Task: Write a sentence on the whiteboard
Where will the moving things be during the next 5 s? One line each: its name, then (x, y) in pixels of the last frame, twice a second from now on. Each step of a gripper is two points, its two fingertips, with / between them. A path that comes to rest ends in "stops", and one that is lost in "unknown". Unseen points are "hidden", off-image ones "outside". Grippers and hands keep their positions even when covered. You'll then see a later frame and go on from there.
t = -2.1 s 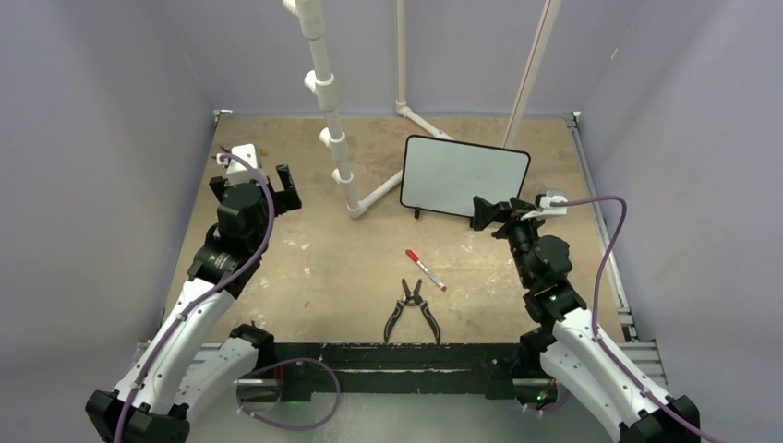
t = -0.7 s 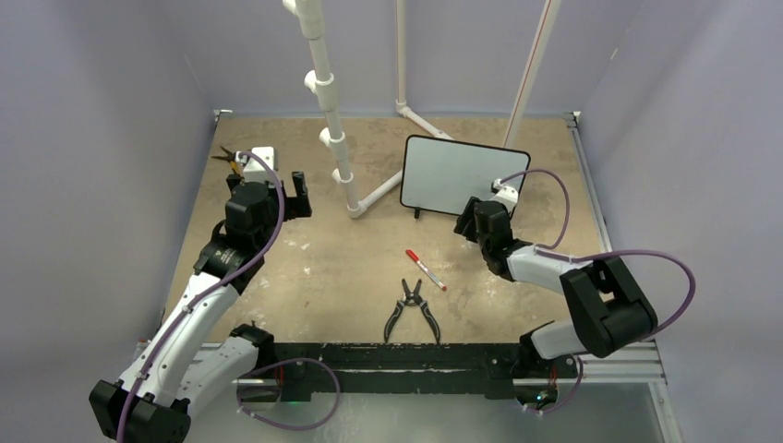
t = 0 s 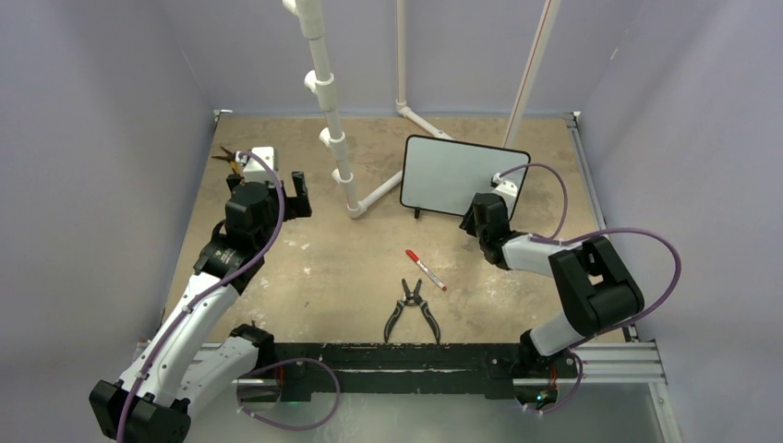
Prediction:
black-framed whiteboard: (465, 177) (465, 177) (462, 179) (445, 190) (437, 195) (427, 201) (413, 212) (405, 220) stops
robot's right gripper: (466, 215)/(475, 218) (468, 217)/(473, 219) (468, 218)/(472, 219) (450, 231)/(453, 231) (441, 237)/(445, 237) (431, 246)/(434, 245) (427, 254)/(431, 253) (422, 261)/(425, 260) (416, 257)/(427, 253) (417, 273)/(432, 270) (425, 280)/(436, 279)

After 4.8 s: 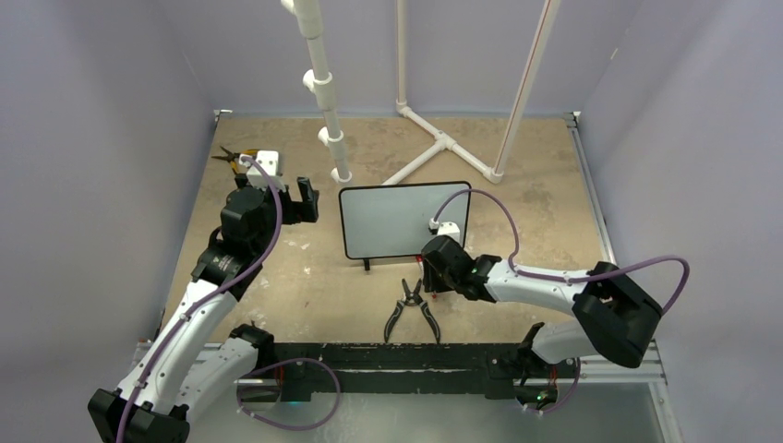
white marker pen: (427, 278) (428, 277) (424, 282) (412, 292) (405, 305) (413, 311) (411, 289) (406, 261) (401, 262) (404, 268) (405, 269)
red marker cap: (418, 257) (418, 257) (415, 262) (393, 274) (383, 293) (387, 303) (382, 289) (376, 269) stops
robot's left gripper: (277, 188)/(317, 191) (281, 186)/(321, 190) (300, 188)/(334, 203) (368, 230)/(382, 262) (390, 277)/(394, 312) (396, 298)/(396, 314) (393, 300)/(394, 305) (386, 268)/(386, 272) (384, 273)/(384, 278) (384, 279)/(384, 283) (385, 280)/(384, 284)
robot's right gripper: (424, 281)/(437, 279) (429, 280)/(432, 280) (427, 290)/(427, 290) (418, 298)/(418, 298) (416, 310)/(416, 310) (420, 311)/(420, 311) (400, 295)/(417, 277) (409, 246)/(430, 233) (400, 261)/(414, 246) (395, 272)/(399, 265) (399, 269)/(399, 268)

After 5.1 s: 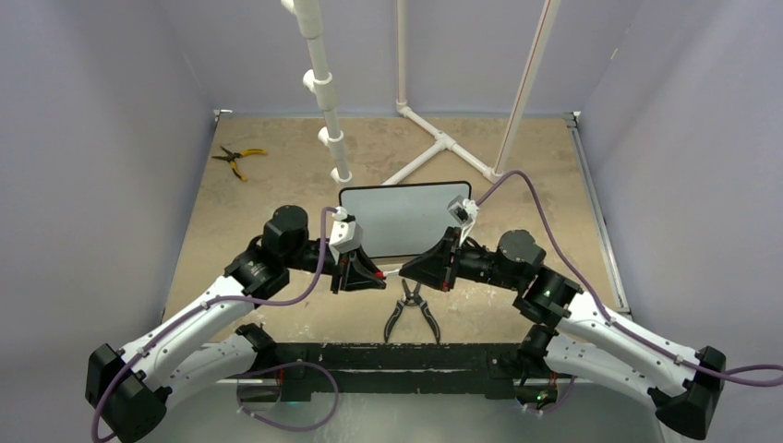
white marker pen: (405, 269) (423, 253) (433, 250) (436, 239) (436, 239) (436, 240) (434, 239) (421, 233) (406, 221) (387, 217) (385, 209)
red marker cap: (377, 275) (376, 274) (374, 268) (372, 270) hidden hidden (378, 297) stops
robot's left gripper: (386, 279)/(386, 283) (384, 278)/(384, 282) (383, 271)/(383, 276) (379, 275)/(381, 277) (380, 285)/(383, 287) (375, 289)/(382, 293) (370, 274)/(388, 284) (340, 223)/(357, 230) (336, 212)/(347, 217) (342, 214)/(348, 217) (344, 216)/(349, 218)
robot's right gripper: (401, 268)/(402, 267) (426, 249)/(427, 248) (434, 246)/(435, 245) (435, 236)/(436, 235) (435, 240)/(436, 239) (434, 238)/(435, 238) (434, 238)/(435, 237) (420, 232)/(421, 231) (402, 220)/(403, 220) (382, 214)/(384, 213) (379, 206)/(381, 206)

